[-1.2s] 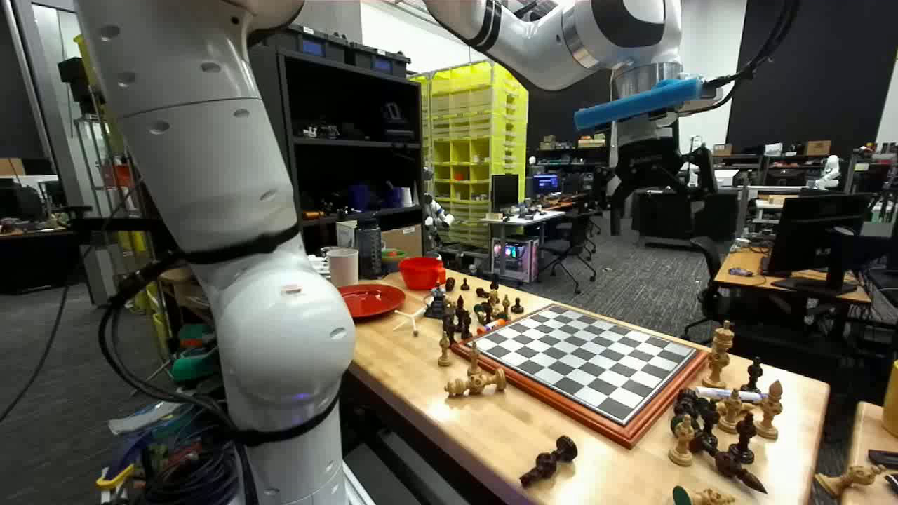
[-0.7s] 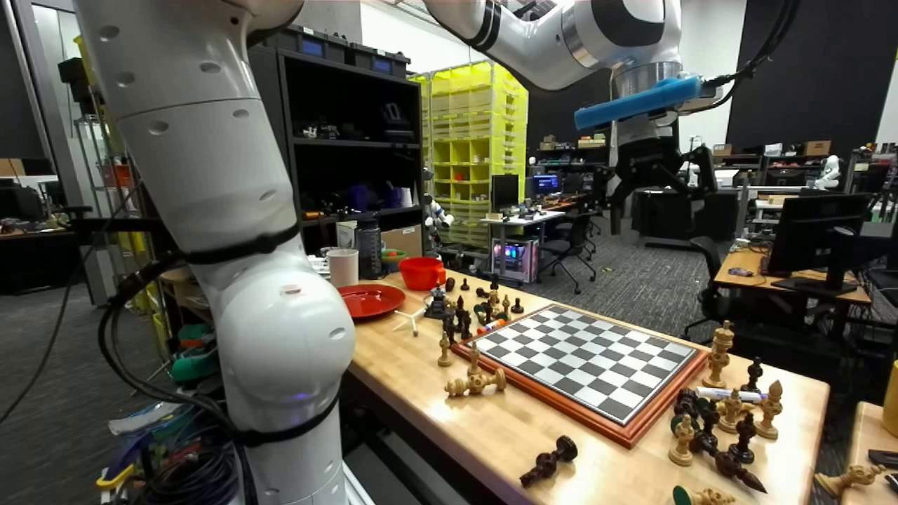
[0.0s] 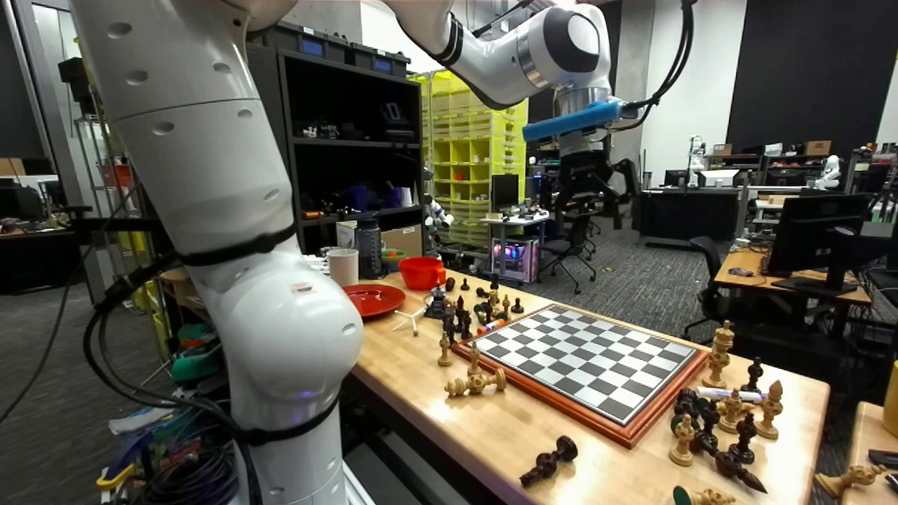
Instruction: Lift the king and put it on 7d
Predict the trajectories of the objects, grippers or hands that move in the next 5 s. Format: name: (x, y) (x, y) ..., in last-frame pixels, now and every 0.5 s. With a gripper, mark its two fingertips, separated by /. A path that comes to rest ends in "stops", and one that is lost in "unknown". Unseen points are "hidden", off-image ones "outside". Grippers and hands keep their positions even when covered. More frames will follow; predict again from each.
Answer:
gripper: (615, 232)/(561, 236) (544, 234)/(501, 233) (502, 240)/(464, 237) (501, 242)/(464, 239) (493, 251)/(455, 248) (488, 262)/(451, 259) (486, 274)/(450, 270) (486, 285)/(450, 281) (482, 295)/(446, 290) (475, 302)/(440, 296) (475, 305)/(439, 298)

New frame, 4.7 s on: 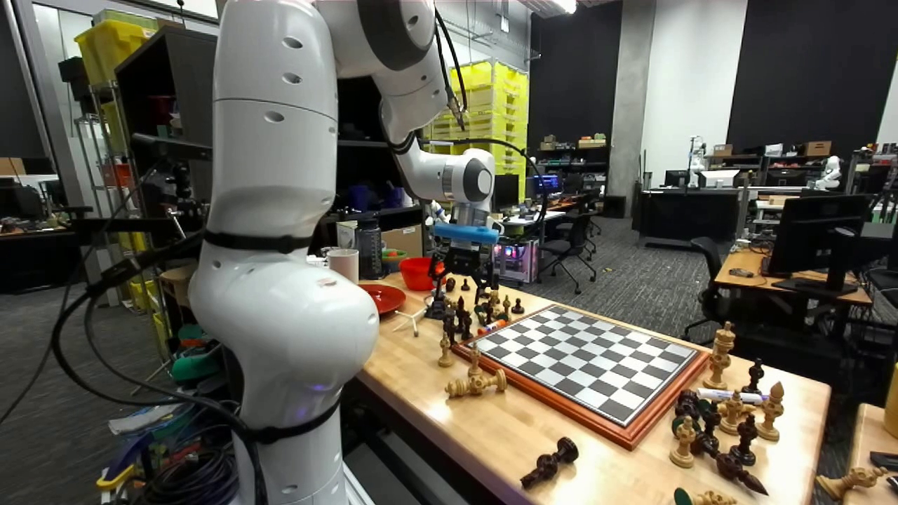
black king chess piece: (460, 314) (460, 314) (460, 314) (461, 312) (475, 299) (500, 281) (528, 272) (542, 286) (538, 312) (534, 330) (533, 337)
gripper: (474, 304)/(439, 297) (475, 304)/(440, 297) (469, 306)/(447, 302) (462, 306)/(455, 304) (475, 291)/(468, 291) (501, 265)/(494, 266) (531, 256)/(523, 257) (548, 274)/(540, 274) (538, 303)/(530, 302) (535, 321)/(527, 320) (535, 329)/(526, 327)

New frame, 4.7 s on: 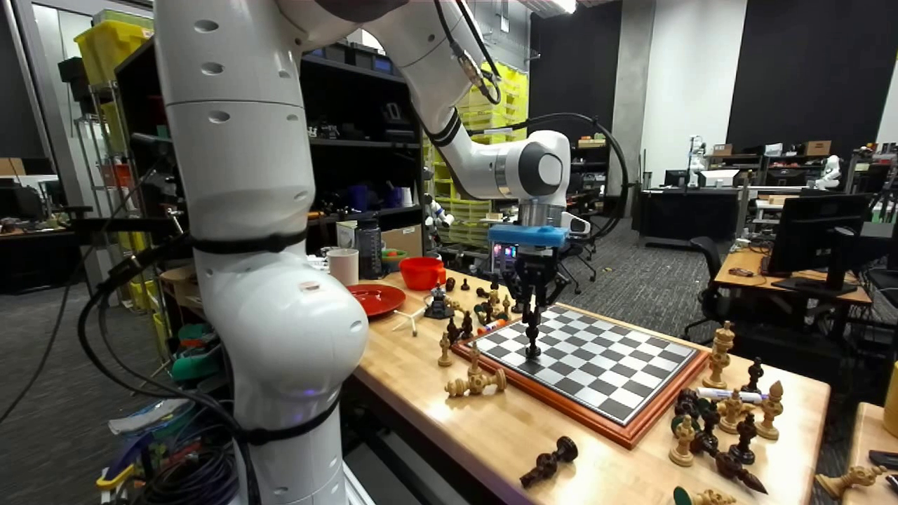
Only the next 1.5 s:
gripper: (535, 326)/(527, 324) (539, 329)/(523, 325) (551, 294)/(514, 289) (539, 238)/(499, 236)

